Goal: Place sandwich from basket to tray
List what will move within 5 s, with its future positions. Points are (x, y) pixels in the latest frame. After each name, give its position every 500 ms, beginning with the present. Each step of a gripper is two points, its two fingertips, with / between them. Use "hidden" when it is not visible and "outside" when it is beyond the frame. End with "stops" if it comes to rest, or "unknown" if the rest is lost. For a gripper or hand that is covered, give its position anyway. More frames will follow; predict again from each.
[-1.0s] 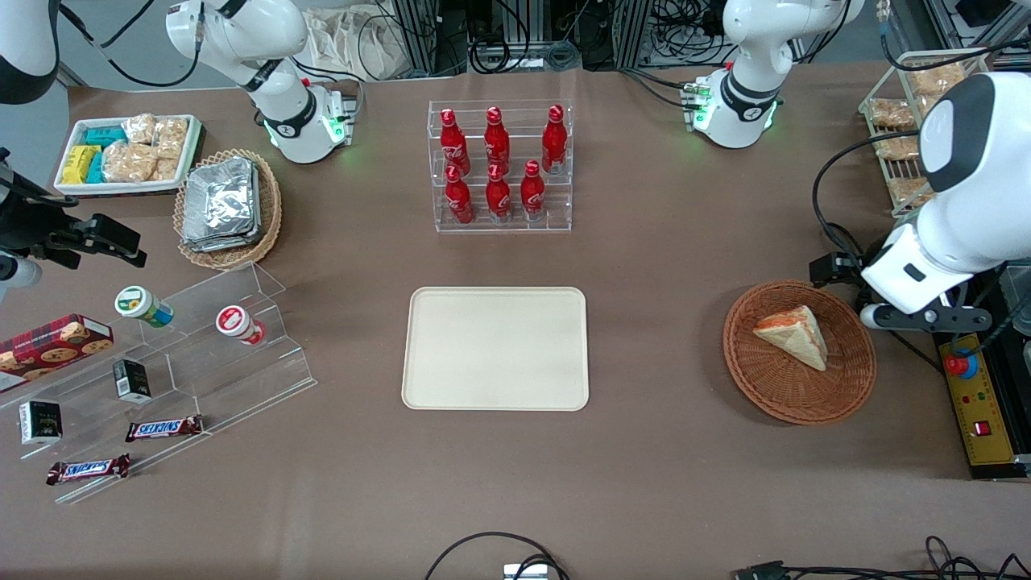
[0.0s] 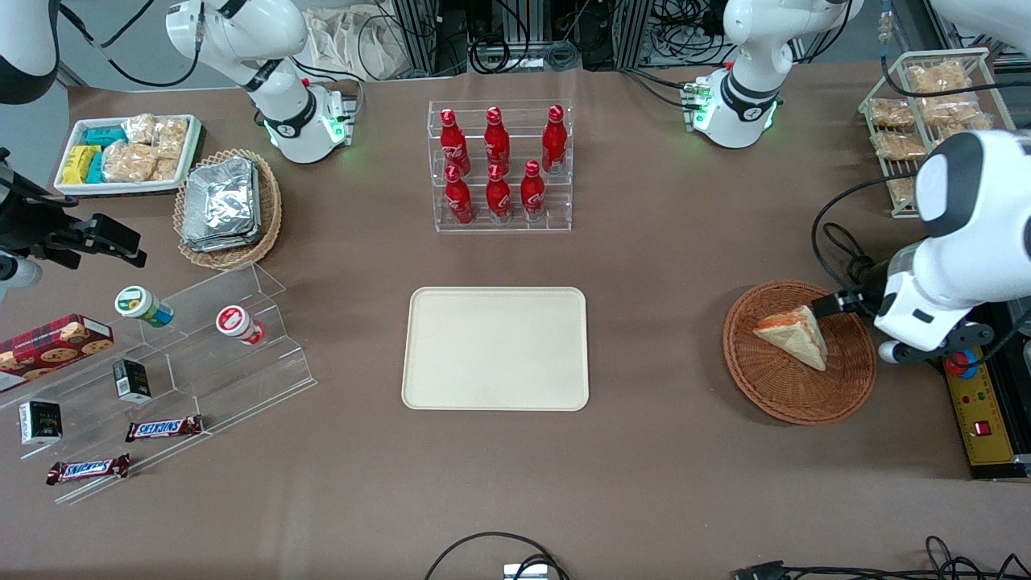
triangular sandwich: (794, 335) (794, 335) (794, 335) (794, 335) (794, 335) (795, 337) (752, 340) (654, 340) hidden hidden (559, 350)
gripper: (819, 309)/(872, 295) (802, 324)/(843, 299) (796, 331)/(827, 300) (800, 340)/(824, 307) (791, 343)/(813, 310) (793, 339)/(801, 326) (780, 330)/(787, 323) (658, 320)/(666, 317) (574, 334)/(581, 333) (552, 339)/(575, 336) (589, 316)/(637, 306)

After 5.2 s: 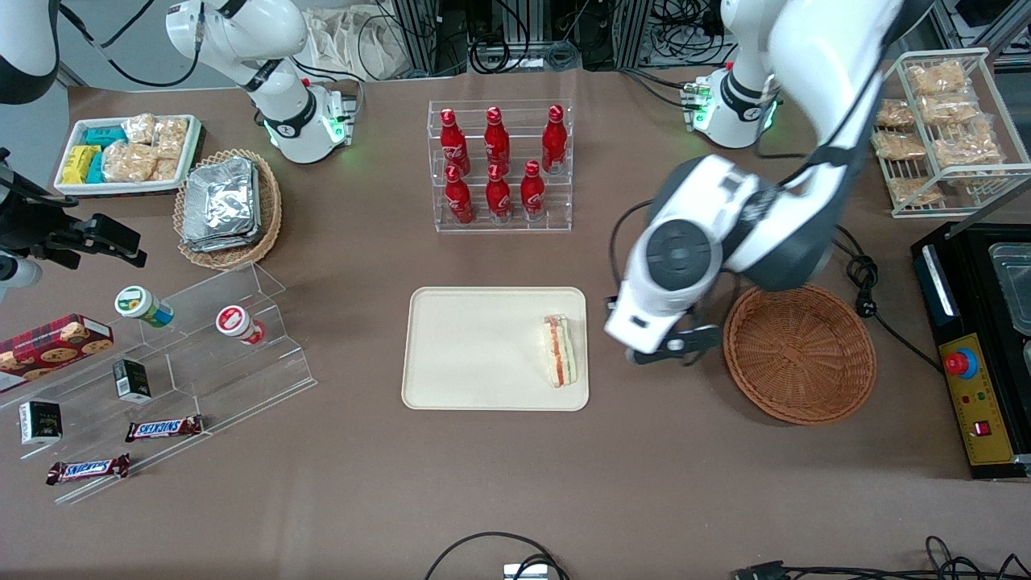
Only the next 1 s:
gripper: (626, 313)/(678, 298) (700, 296)/(751, 274) (789, 285)/(845, 273)

